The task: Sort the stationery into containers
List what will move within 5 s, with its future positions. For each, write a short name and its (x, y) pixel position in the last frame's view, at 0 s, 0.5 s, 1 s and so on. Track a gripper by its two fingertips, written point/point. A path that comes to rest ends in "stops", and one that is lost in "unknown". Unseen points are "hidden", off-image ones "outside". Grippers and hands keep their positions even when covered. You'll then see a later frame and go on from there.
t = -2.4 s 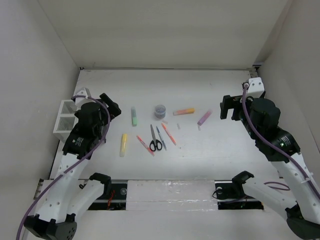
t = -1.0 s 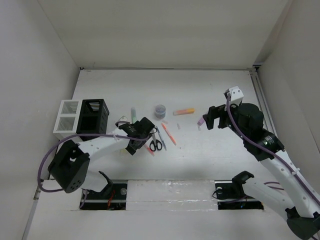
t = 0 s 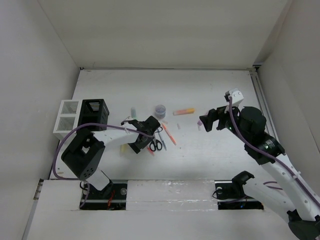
pink pen: (146, 145) (146, 145) (146, 145) (146, 145) (142, 149) (139, 145) (138, 135) (136, 124) stops
robot's left gripper: (139, 149)/(147, 142) (140, 150)/(147, 144) (142, 150)/(148, 145) (145, 150)/(147, 149) (147, 151)/(148, 150) (136, 145)/(138, 144) (135, 125)/(136, 124) (136, 127)/(138, 127) stops
robot's right gripper: (200, 116)/(217, 108) (201, 117)/(218, 109) (202, 117)/(219, 109) (203, 117)/(220, 109) (199, 117)/(215, 109) (181, 121)/(193, 112) (169, 119)/(176, 110) (166, 119)/(172, 112) (164, 122)/(169, 116) (164, 122)/(168, 117) (164, 123)/(168, 118)

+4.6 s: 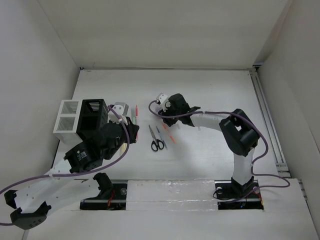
pink pen: (137, 122) (137, 122) (137, 122) (137, 122) (137, 123) (151, 127) (166, 135) (169, 138) (172, 135) (174, 133) (176, 132)
clear pen cap: hidden hidden hidden hidden hidden hidden (190, 103) (183, 107) (182, 108) (183, 106) (183, 105)
robot's left gripper: (137, 126)/(138, 126) (137, 126)/(138, 126) (136, 126)/(138, 126) (136, 126)/(138, 126) (137, 126)/(138, 126) (148, 127)/(149, 128) (166, 138)/(166, 139) (168, 141)/(169, 142) (170, 138)/(171, 139) (173, 135)/(174, 136) (175, 135)/(176, 136)
robot's right gripper: (164, 122)/(168, 116) (164, 123)/(168, 118) (164, 122)/(166, 119) (164, 121)/(165, 120) (172, 120)/(174, 119) (190, 92)/(191, 92) (192, 103)/(192, 103) (182, 107)/(182, 106) (181, 109)/(181, 108) (190, 103)/(190, 103) (183, 105)/(183, 105)

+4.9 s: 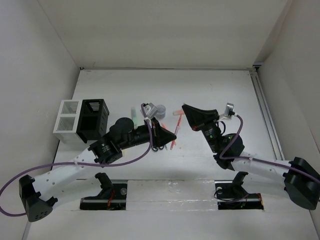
pink pen: (176, 132) (176, 132) (176, 132) (176, 132) (176, 132) (176, 131) (176, 129) (176, 127) (175, 125) stops
robot's left gripper: (175, 135)/(176, 136) (175, 135)/(176, 136) (175, 135)/(176, 136) (175, 135)/(176, 136) (175, 135)/(176, 136) (175, 134)/(176, 135) (176, 133)/(177, 133) (176, 130)/(176, 131) (174, 127)/(175, 127) stops

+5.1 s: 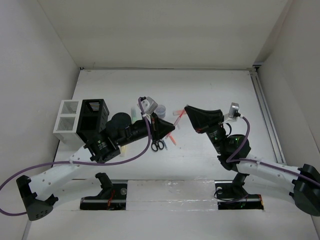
pink pen: (175, 124) (174, 125) (172, 126) (171, 127) (171, 127) (172, 125) (173, 122) (174, 118) (173, 114) (148, 107) (118, 99)
clear pen cap: (186, 106) (183, 107) (180, 108) (178, 108) (178, 108) (180, 107) (182, 105) (182, 102) (179, 98) (149, 93) (114, 87)
robot's left gripper: (173, 125)/(174, 126) (173, 127)/(173, 128) (171, 128)/(172, 129) (171, 129)/(172, 130) (170, 129)/(171, 130) (171, 128)/(172, 129) (171, 125)/(172, 126) (172, 122)/(173, 123) (171, 119)/(172, 120) (137, 101)/(138, 101) (86, 93)/(87, 91)
robot's right gripper: (186, 107)/(186, 106) (182, 108)/(183, 107) (178, 108)/(179, 107) (177, 109)/(178, 108) (177, 110)/(177, 109) (178, 110)/(179, 108) (176, 114)/(179, 110) (174, 119)/(179, 109) (182, 122)/(187, 108) (192, 119)/(201, 105) (191, 118)/(200, 106)

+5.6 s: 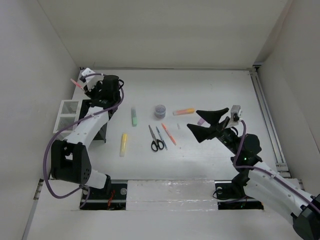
pink pen: (84, 90) (86, 95) (87, 99) (89, 103) (91, 106) stops
clear pen cap: (73, 80) (75, 86) (78, 91) (82, 96) (85, 100) stops
robot's left gripper: (87, 94)/(88, 93) (88, 98)/(89, 97) (91, 102)/(92, 102) (91, 106)/(92, 105) (88, 107)/(95, 101) (97, 98)/(113, 87) (108, 97)/(128, 88) (117, 109)/(136, 101) (151, 126)/(168, 119) (157, 134)/(172, 128) (159, 136)/(172, 131)
robot's right gripper: (188, 123)/(197, 111) (189, 125)/(197, 112) (191, 126)/(199, 112) (192, 127)/(200, 112) (192, 127)/(200, 112) (188, 121)/(198, 109) (183, 123)/(197, 116) (181, 126)/(197, 120) (196, 115)/(215, 112) (197, 117)/(216, 114) (198, 118)/(216, 114)

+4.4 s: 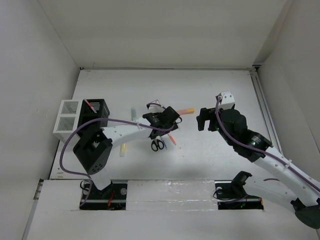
orange pen: (169, 134) (169, 134) (169, 134) (169, 134) (169, 134) (169, 134) (169, 134) (169, 134) (170, 136) (169, 122) (151, 123)
robot's left gripper: (157, 133)/(172, 127) (159, 136)/(172, 131) (164, 133)/(176, 127) (166, 134)/(175, 130) (168, 135)/(172, 132) (168, 135)/(171, 133) (168, 135)/(169, 134) (168, 135)/(170, 135) (169, 138)/(170, 138) (171, 124)/(172, 124) (148, 119)/(150, 119)
robot's right gripper: (198, 116)/(216, 113) (198, 118)/(216, 114) (198, 119)/(216, 115) (201, 118)/(219, 114) (202, 118)/(220, 114) (204, 118)/(222, 114) (206, 118)/(224, 113) (203, 117)/(221, 113) (207, 111)/(225, 110) (203, 115)/(217, 114) (199, 123)/(210, 122)

